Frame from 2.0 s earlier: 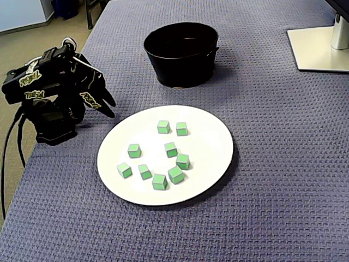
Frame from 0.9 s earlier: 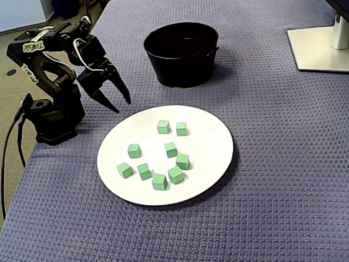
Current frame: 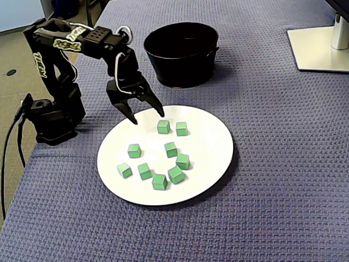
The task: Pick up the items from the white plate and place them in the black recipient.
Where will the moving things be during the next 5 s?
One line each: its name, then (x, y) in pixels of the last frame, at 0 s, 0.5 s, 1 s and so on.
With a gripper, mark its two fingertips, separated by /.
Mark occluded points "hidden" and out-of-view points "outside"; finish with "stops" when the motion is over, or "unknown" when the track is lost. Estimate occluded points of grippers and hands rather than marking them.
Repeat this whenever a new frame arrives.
green cube: (164, 127) (164, 127) (164, 127) (162, 127) (158, 126) (165, 103) (174, 74) (181, 51) hidden hidden hidden
gripper: (137, 126)/(153, 125) (148, 130)/(163, 130) (156, 133)/(164, 132) (154, 134)/(162, 134) (153, 131)/(155, 131) (146, 107)/(148, 106) (172, 16)/(173, 14) (183, 59)/(187, 53) (157, 34)/(173, 17) (111, 116)/(133, 115) (115, 145)/(138, 149)

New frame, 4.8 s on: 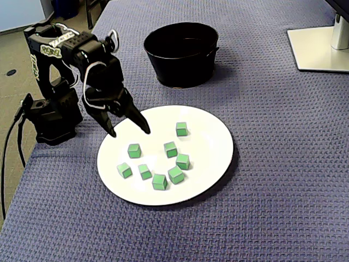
green cube: (134, 151) (134, 151) (129, 151) (148, 57) (170, 34) (192, 50) (200, 55) stops
green cube: (182, 129) (182, 129) (182, 129) (182, 129) (182, 129) (182, 129) (182, 129) (182, 129) (182, 129) (182, 129) (177, 113)
gripper: (115, 137)/(138, 140) (120, 153)/(141, 156) (124, 154)/(127, 154) (132, 92)/(134, 92) (171, 24)/(172, 23) (179, 53)/(188, 44) (168, 55)/(195, 40) (165, 112)/(192, 113) (167, 128)/(189, 131) (170, 135)/(187, 137) (171, 133)/(173, 133)

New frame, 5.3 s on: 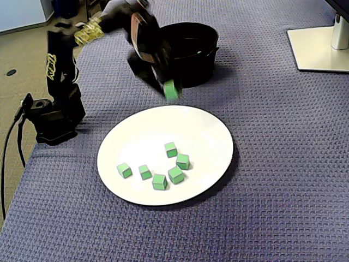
green cube: (171, 150) (171, 150) (171, 150) (171, 150) (171, 150) (171, 150) (166, 138) (162, 126) (164, 90) (177, 19) (177, 55)
gripper: (164, 99)/(166, 99) (173, 15)/(174, 13) (173, 50)/(177, 44) (164, 44)/(185, 24) (136, 138)/(161, 131) (151, 153)/(173, 147) (162, 159)/(175, 155) (164, 159)/(166, 159) (160, 71)/(162, 69) (180, 25)/(181, 24) (175, 56)/(186, 43)

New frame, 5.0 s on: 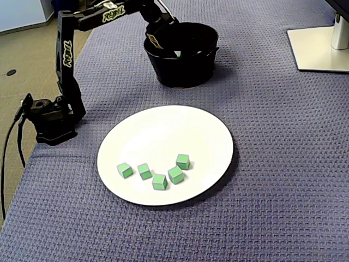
green cube: (124, 170) (124, 170) (124, 170) (124, 170) (125, 160) (125, 143) (162, 38) (173, 44) hidden hidden hidden
gripper: (175, 56)/(186, 43) (123, 86)/(150, 73) (97, 160)/(123, 151) (110, 178)/(132, 170) (116, 179)/(126, 176) (112, 165)/(114, 165) (168, 32)/(170, 30) (175, 52)/(175, 51) (170, 54)/(173, 42) (143, 80)/(150, 67) (117, 135)/(125, 120)

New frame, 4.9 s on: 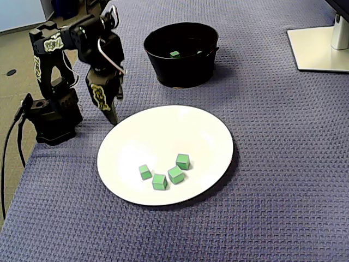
green cube: (145, 172) (145, 172) (145, 171) (144, 170) (150, 129) (168, 28) hidden hidden hidden hidden hidden
gripper: (116, 127)/(123, 112) (144, 166)/(150, 151) (148, 180)/(154, 165) (149, 182)/(150, 180) (147, 151)/(149, 150) (169, 23)/(170, 21) (198, 39)/(199, 38) (191, 51)/(203, 36) (166, 98)/(187, 91) (161, 151)/(182, 156) (169, 163)/(182, 166)

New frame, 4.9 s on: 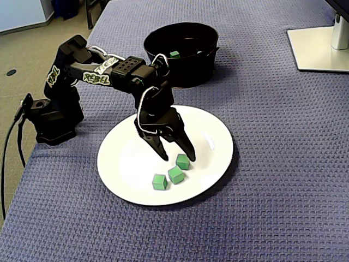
green cube: (183, 162) (181, 161) (177, 153) (175, 50) hidden hidden hidden hidden hidden hidden hidden
gripper: (168, 162)/(183, 165) (174, 162)/(179, 162) (172, 158)/(174, 158) (172, 60)/(174, 59) (175, 26)/(176, 25) (170, 53)/(174, 42) (143, 84)/(155, 70) (111, 162)/(127, 147) (132, 196)/(149, 180) (149, 199)/(167, 181) (156, 199)/(166, 189)

